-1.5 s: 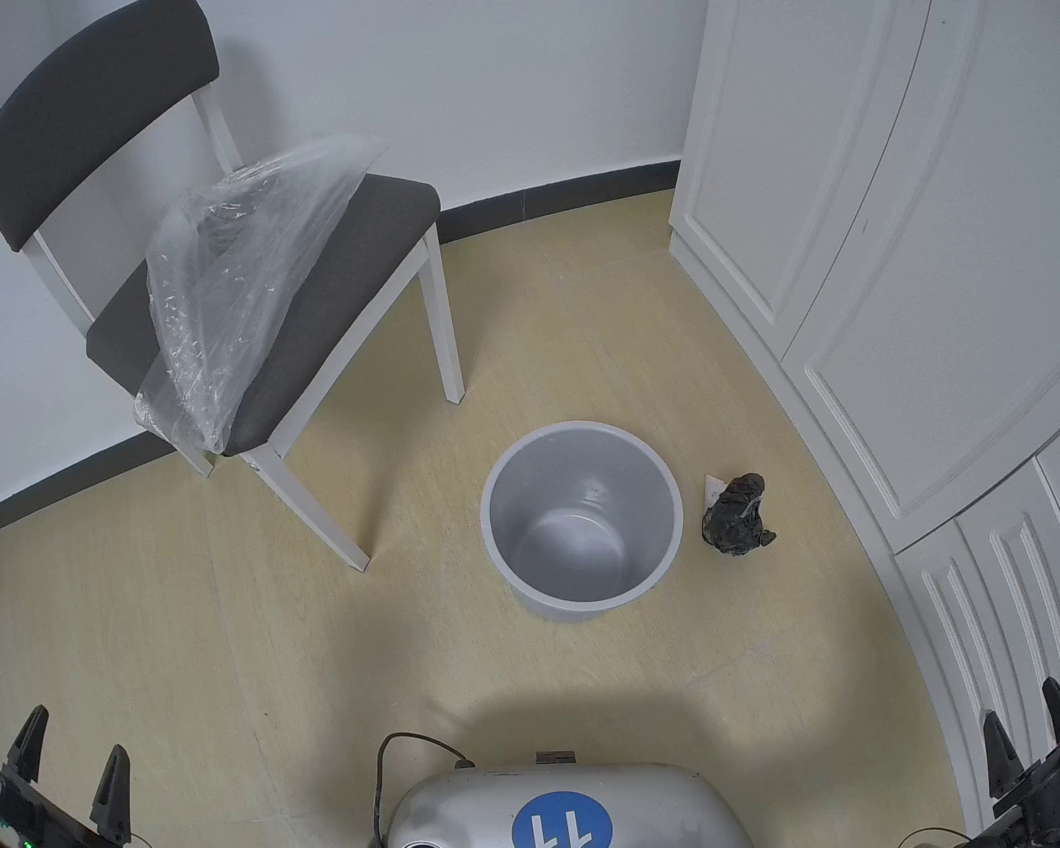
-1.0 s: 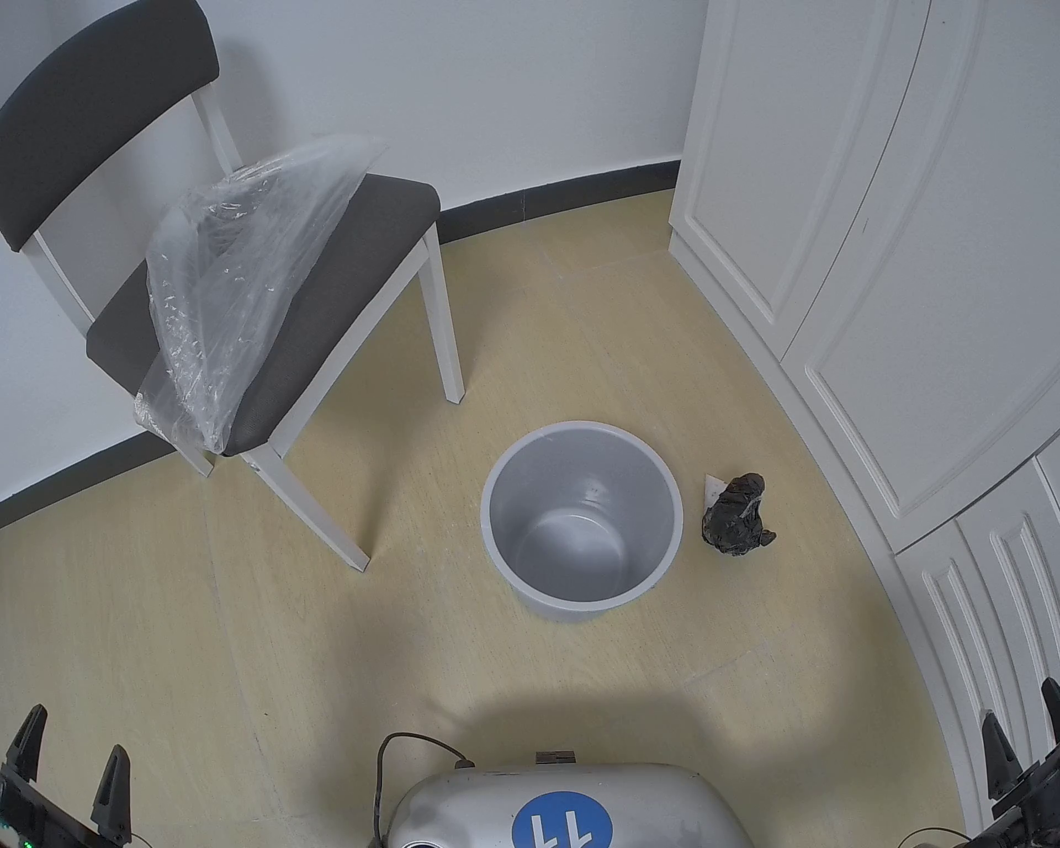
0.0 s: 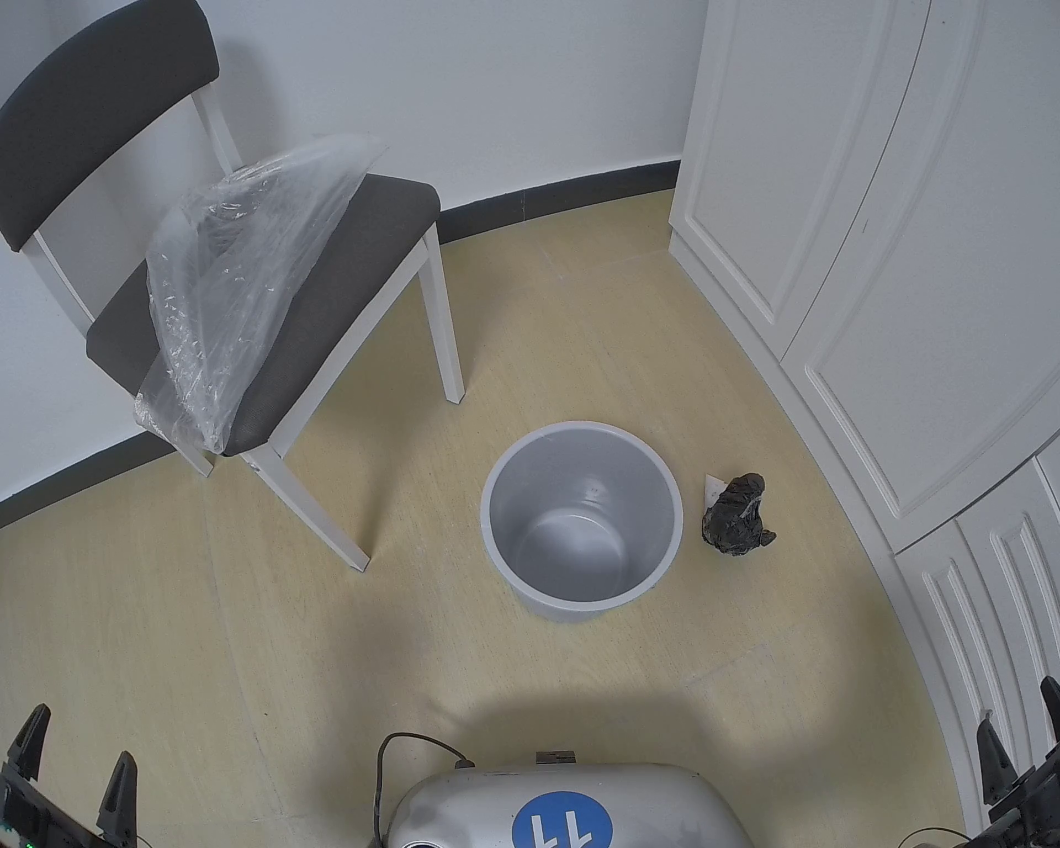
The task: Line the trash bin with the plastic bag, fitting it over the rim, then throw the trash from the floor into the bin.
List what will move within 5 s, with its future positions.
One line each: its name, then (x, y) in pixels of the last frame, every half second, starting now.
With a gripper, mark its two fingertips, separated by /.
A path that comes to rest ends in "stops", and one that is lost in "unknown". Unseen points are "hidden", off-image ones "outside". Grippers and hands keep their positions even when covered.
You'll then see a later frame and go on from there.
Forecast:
robot's left gripper: (49, 710)/(128, 754) (47, 710)/(125, 751) (45, 711)/(117, 744) (24, 689)/(90, 723) outside/(3, 638) outside/(53, 461) (43, 432)/(120, 412) (105, 461)/(191, 437) (152, 484)/(240, 459) (139, 462)/(221, 428) (120, 467)/(197, 432)
robot's right gripper: (986, 723)/(1044, 682) (991, 718)/(1046, 683) (991, 717)/(1046, 682) (1033, 676)/outside outside outside outside (996, 342)/outside (948, 353)/(1022, 391) (934, 364)/(1011, 399) (938, 359)/(1013, 395)

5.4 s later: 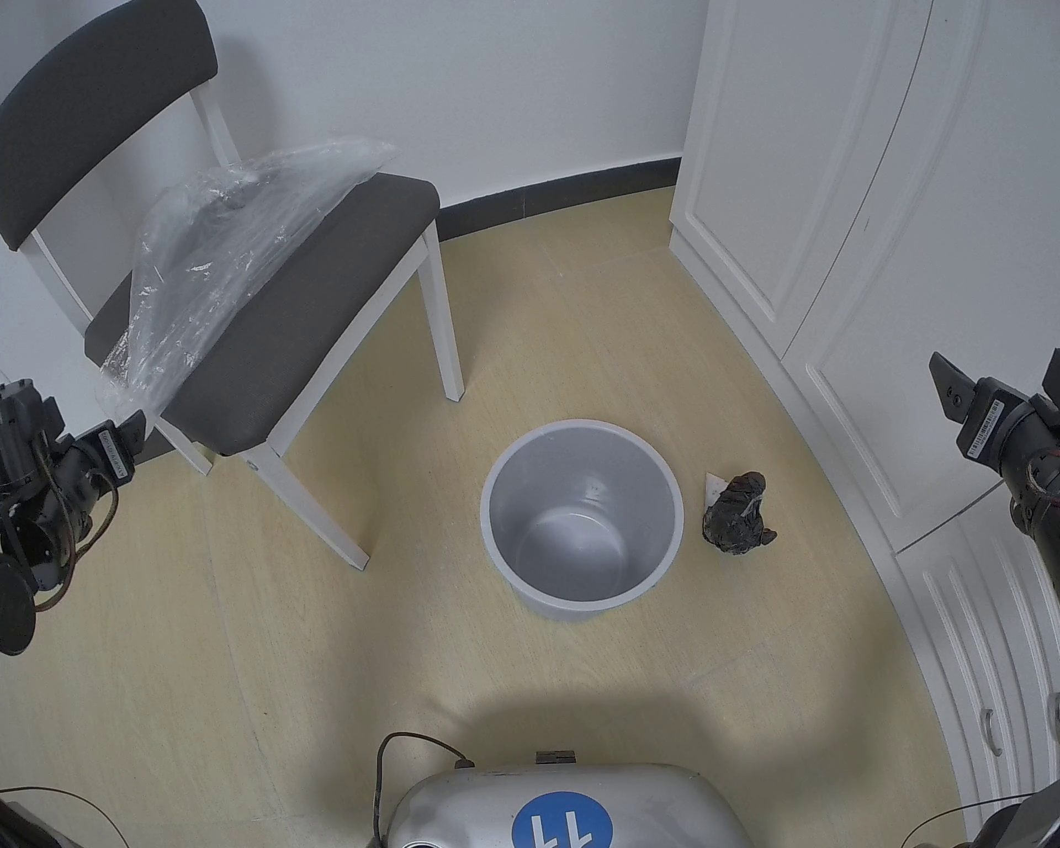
robot's left gripper: (71, 455)/(138, 420) (66, 454)/(130, 423) (85, 481)/(149, 453) (89, 458)/(158, 427) (105, 446)/(177, 414) (74, 427)/(142, 391) (43, 404)/(107, 357) (78, 449)/(143, 417) (91, 467)/(155, 436) (86, 448)/(148, 411) (66, 413)/(126, 367)
robot's right gripper: (939, 358)/(1014, 395) (938, 364)/(1014, 399) (932, 383)/(1010, 411) (928, 387)/(1006, 414) (926, 391)/(1005, 417) (925, 391)/(1004, 417) (925, 393)/(1004, 419) (924, 396)/(1003, 421) (922, 402)/(1001, 425) stops

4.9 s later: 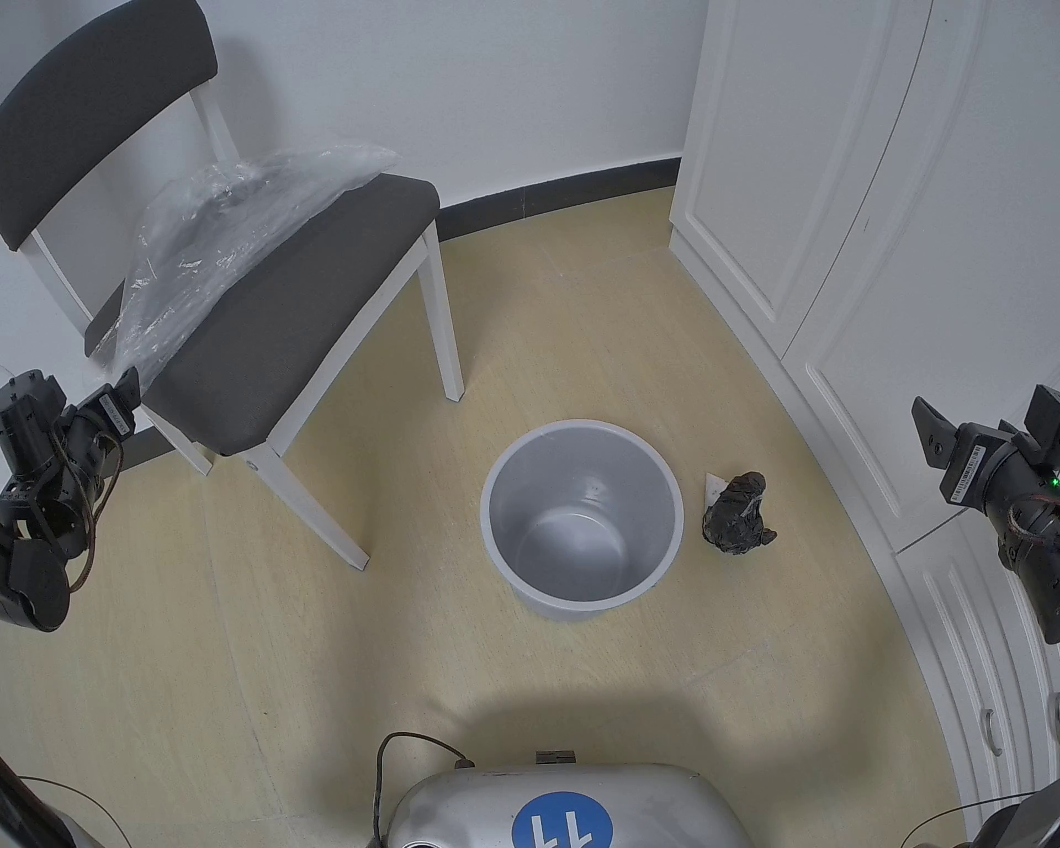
clear plastic bag: (224, 250) (224, 246) (224, 245) (224, 244) (225, 240) (230, 235) (225, 234) (237, 278) (249, 323) (268, 336) (297, 326)
robot's left gripper: (70, 419)/(129, 374) (68, 414)/(123, 365) (76, 414)/(132, 368) (86, 349)/(158, 346) (85, 305)/(153, 329) (97, 291)/(163, 322) (128, 309)/(137, 313) (158, 361)/(163, 362) (163, 415)/(168, 415) (166, 402)/(171, 401) (246, 334)/(251, 333)
robot's right gripper: (922, 402)/(1001, 425) (916, 410)/(997, 431) (914, 411)/(995, 432) (924, 400)/(1003, 422) (944, 385)/(1021, 409) (965, 376)/(1038, 399) (968, 377)/(1040, 399) (979, 374)/(1051, 393) (982, 380)/(1054, 397) (946, 417)/(1024, 426) (853, 459)/(937, 468)

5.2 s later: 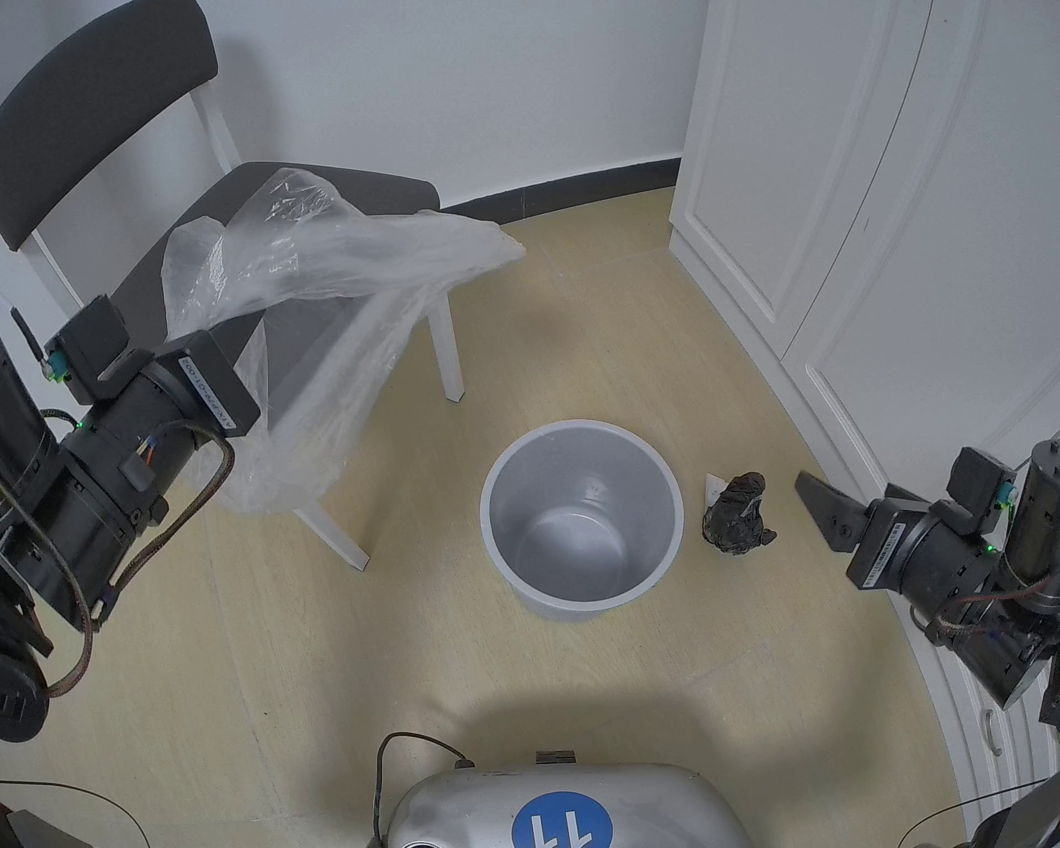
clear plastic bag: (310, 323) (373, 361) (431, 429) (446, 432) (441, 423) (430, 431) (417, 443) (404, 455) (399, 442) (407, 443) (424, 448)
robot's left gripper: (257, 306)/(262, 304) (287, 281)/(293, 279) (292, 259)/(297, 256) (282, 248)/(287, 244) (285, 251)/(289, 247) (303, 262)/(308, 258) (321, 272)/(326, 268) (325, 275)/(330, 271) (328, 278)/(333, 274) (337, 287)/(342, 283) (348, 302)/(354, 299)
robot's right gripper: (804, 476)/(888, 489) (724, 524)/(807, 536) (673, 550)/(755, 558) (693, 532)/(773, 545) (706, 522)/(780, 535) (624, 569)/(714, 571) (613, 660)/(721, 660) (504, 638)/(621, 673) (513, 588)/(615, 639) (557, 528)/(649, 591) (554, 568)/(645, 616)

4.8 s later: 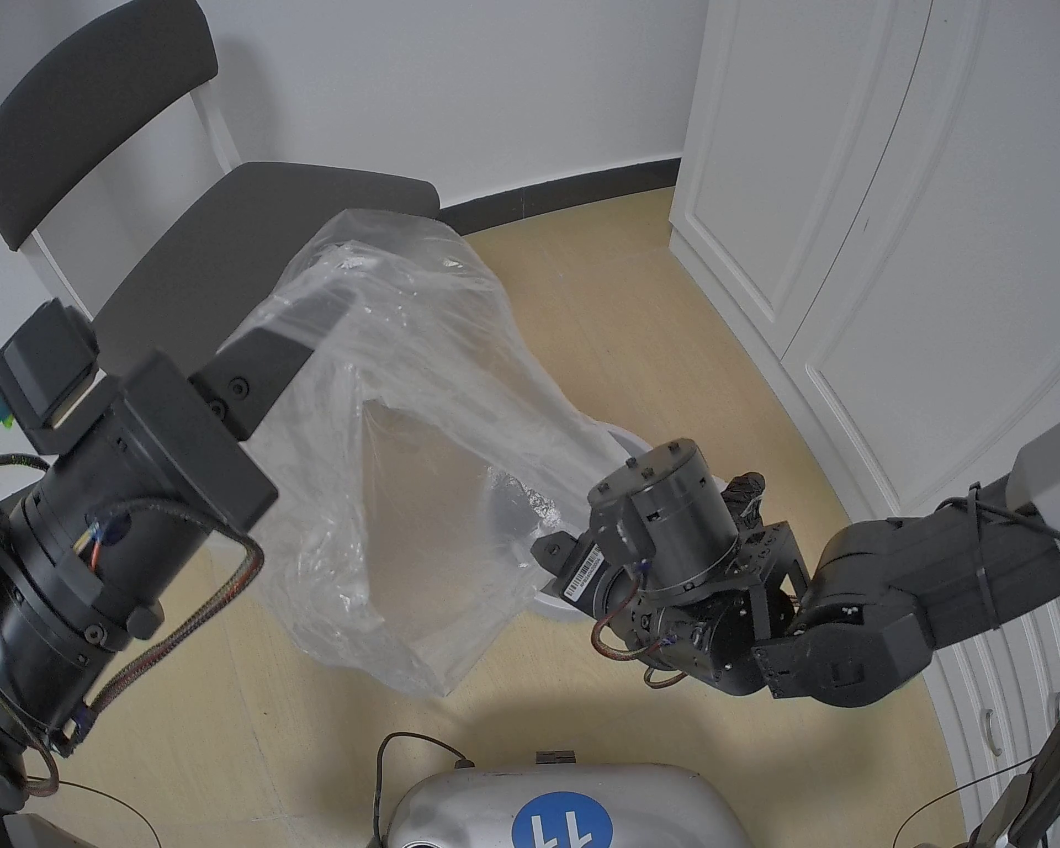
clear plastic bag: (416, 450) (437, 444) (459, 437) (480, 431) (415, 465) (367, 491) (389, 482) (413, 462) (413, 453) (401, 438) (396, 430)
robot's left gripper: (346, 298)/(351, 295) (341, 298)/(346, 295) (257, 253)/(261, 249) (273, 255)/(278, 251) (324, 283)/(329, 280) (325, 283)/(331, 279) (325, 283)/(330, 279) (315, 275)/(320, 271) (311, 273)/(316, 269) (312, 274)/(317, 270) (297, 260)/(302, 256)
robot's right gripper: (541, 551)/(630, 607) (596, 577)/(692, 609) (718, 565)/(807, 569) (753, 534)/(836, 544) (675, 582)/(769, 581) (567, 757)/(674, 719) (524, 793)/(629, 757) (561, 680)/(661, 670) (579, 597)/(677, 604) (567, 522)/(657, 546) (572, 517)/(656, 542)

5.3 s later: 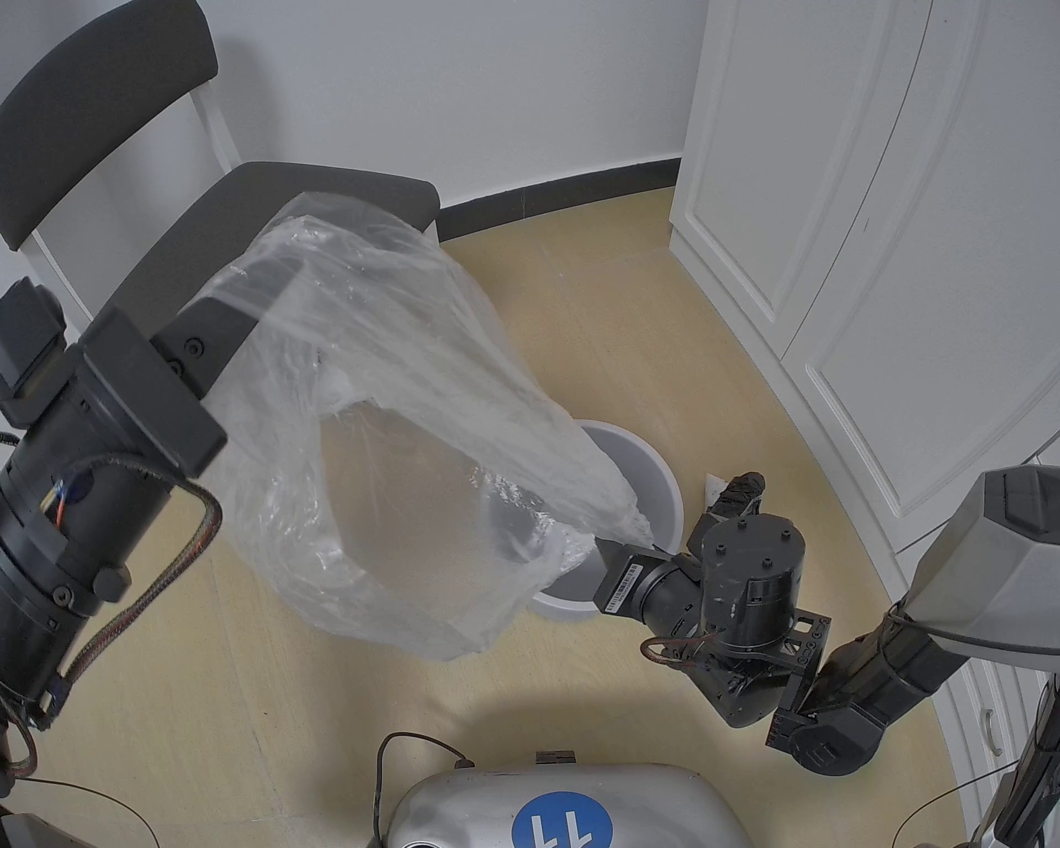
clear plastic bag: (399, 432) (472, 484) (565, 576) (595, 645) (562, 631) (519, 628) (476, 625) (453, 576) (460, 458) (471, 373) (482, 351)
robot's left gripper: (298, 264)/(303, 260) (339, 351)/(344, 350) (383, 562)/(390, 564) (353, 581)/(359, 585) (292, 568)/(298, 571) (289, 562)/(295, 566) (394, 541)/(400, 544) (436, 459)/(443, 460) (445, 264)/(453, 262) (437, 158)/(446, 155) (440, 125)/(449, 120)
robot's right gripper: (604, 533)/(634, 540) (685, 540)/(690, 540) (818, 563)/(823, 563) (891, 559)/(894, 557) (911, 605)/(914, 602) (917, 614)/(921, 610) (878, 626)/(881, 621) (848, 670)/(851, 665) (793, 692)/(799, 684) (652, 737)/(742, 663) (563, 639)/(664, 611)

